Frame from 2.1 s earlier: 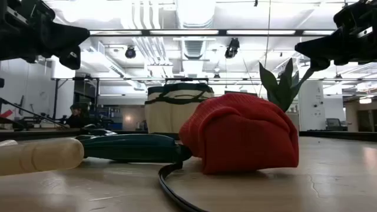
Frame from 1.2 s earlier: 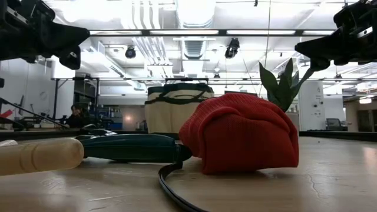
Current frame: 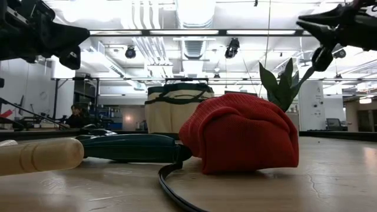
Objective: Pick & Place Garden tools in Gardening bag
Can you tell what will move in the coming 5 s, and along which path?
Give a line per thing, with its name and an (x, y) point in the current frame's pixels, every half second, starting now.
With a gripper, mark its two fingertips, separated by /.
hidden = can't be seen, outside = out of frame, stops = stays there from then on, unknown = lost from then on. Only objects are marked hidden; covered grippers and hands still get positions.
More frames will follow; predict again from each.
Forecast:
red knit cloth: (239, 133) (239, 133) (239, 133) (239, 133) (239, 133) (239, 133) (238, 134) (233, 134) (219, 124) (188, 84) (180, 65)
robot's right gripper: (296, 21)/(295, 23) (289, 35)/(289, 37) (270, 33)/(270, 36) (258, 34)/(261, 42) (236, 45)/(253, 76) (236, 94)/(254, 120) (230, 109)/(242, 129) (227, 119)/(230, 124) (219, 108)/(219, 109) (192, 73)/(193, 74) (187, 57)/(187, 57)

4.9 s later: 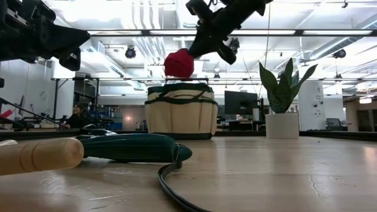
red knit cloth: (179, 64) (183, 70) (184, 78) (184, 78) (184, 78) (183, 78) hidden hidden hidden hidden hidden
robot's left gripper: (89, 41)/(87, 39) (89, 41)/(87, 39) (89, 41)/(87, 39) (89, 41)/(87, 39) (89, 41)/(87, 39) (89, 41)/(87, 39) (89, 41)/(87, 39) (89, 41)/(87, 39) (89, 41)/(87, 39) (90, 44)/(89, 43) (96, 35)/(96, 33)
robot's right gripper: (187, 57)/(187, 57) (190, 66)/(190, 66) (190, 73)/(190, 73) (190, 73)/(190, 73) (189, 73)/(189, 73) (187, 71)/(190, 74) (185, 68)/(192, 74) (172, 50)/(178, 60) (177, 34)/(181, 48) (183, 63)/(188, 75) (184, 63)/(188, 74)

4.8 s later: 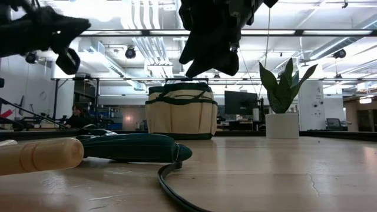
green pruning shears: (97, 136) (97, 136) (97, 136) (97, 136) (97, 136) (97, 136) (98, 136) (101, 137) (105, 137) stops
robot's left gripper: (93, 31)/(91, 28) (98, 39)/(97, 36) (95, 78)/(96, 76) (87, 78)/(88, 76) (81, 96)/(82, 95) (79, 118)/(84, 115) (80, 132)/(77, 132) (89, 135)/(85, 136) (107, 128)/(106, 128) (103, 126)/(106, 124) (109, 117)/(120, 111)
robot's right gripper: (183, 63)/(188, 75) (187, 73)/(191, 83) (186, 79)/(190, 86) (183, 77)/(186, 83) (183, 77)/(186, 83) (181, 77)/(183, 81) (181, 77)/(183, 81) (180, 78)/(183, 81) (167, 70)/(169, 74) (170, 77)/(173, 81) (192, 55)/(194, 59)

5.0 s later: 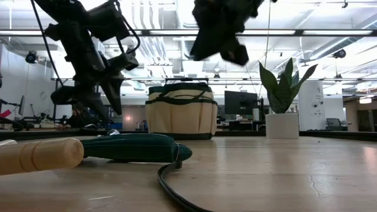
green pruning shears: (106, 137) (106, 134) (106, 132) (109, 123) (125, 88) (137, 73) (142, 68) (146, 74) (153, 81) (154, 79) (147, 75)
robot's left gripper: (109, 117)/(120, 111) (107, 131)/(124, 124) (114, 138)/(128, 133) (122, 129)/(126, 128) (141, 78)/(144, 76) (151, 52)/(153, 50) (150, 50)/(152, 47) (140, 54)/(142, 52) (157, 56)/(159, 54) (158, 60)/(160, 58) (151, 55)/(152, 52)
robot's right gripper: (192, 55)/(194, 59) (207, 7)/(208, 11) (221, 14)/(221, 17) (221, 15)/(221, 18) (217, 20)/(218, 22) (203, 9)/(204, 12) outside/(199, 3) outside/(198, 0) stops

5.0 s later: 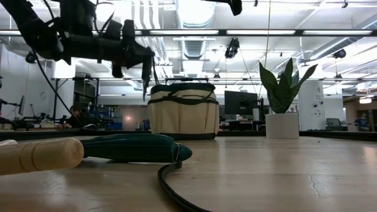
green pruning shears: (147, 75) (148, 70) (148, 69) (147, 69) (148, 67) (148, 65) stops
robot's left gripper: (151, 55)/(152, 52) (154, 48)/(154, 45) (153, 45)/(154, 43) (153, 51)/(154, 49) (153, 47)/(154, 45) (154, 42)/(155, 39) (154, 43)/(156, 40) (155, 43)/(156, 41) (155, 44)/(156, 40) (151, 46)/(153, 40) (138, 42)/(140, 34)
robot's right gripper: outside outside/(194, 3) (170, 16)/(176, 26) (154, 27)/(162, 35) (146, 33)/(154, 42) (148, 36)/(154, 42) (149, 37)/(153, 41) (149, 38)/(151, 41) (149, 39)/(151, 41) (149, 39)/(151, 41) (147, 36)/(149, 39)

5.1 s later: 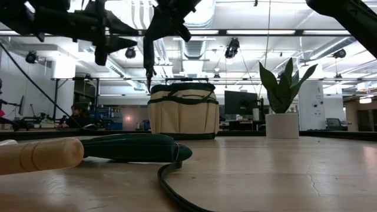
green pruning shears: (149, 64) (150, 69) (151, 79) (151, 84) (152, 90) (156, 94) (161, 95) (166, 97) (169, 98) (169, 98) (172, 96)
beige and green gardening bag: (184, 111) (184, 111) (184, 111) (184, 111) (186, 112) (190, 112) (195, 112) (200, 112) (204, 112) (204, 112) (208, 112)
robot's left gripper: (135, 40)/(136, 31) (122, 28)/(122, 17) (121, 27)/(121, 16) (121, 29)/(121, 18) (121, 30)/(121, 18) (121, 29)/(121, 18) (121, 29)/(121, 18) (121, 29)/(121, 18) (121, 29)/(121, 18) (126, 41)/(127, 30) (131, 66)/(135, 58)
robot's right gripper: (146, 36)/(149, 38) (146, 43)/(148, 45) (146, 54)/(148, 56) (143, 56)/(146, 58) (147, 66)/(149, 67) (150, 72)/(153, 73) (155, 74)/(158, 75) (161, 77)/(164, 78) (162, 77)/(166, 78) (163, 78)/(166, 78) (165, 76)/(168, 76)

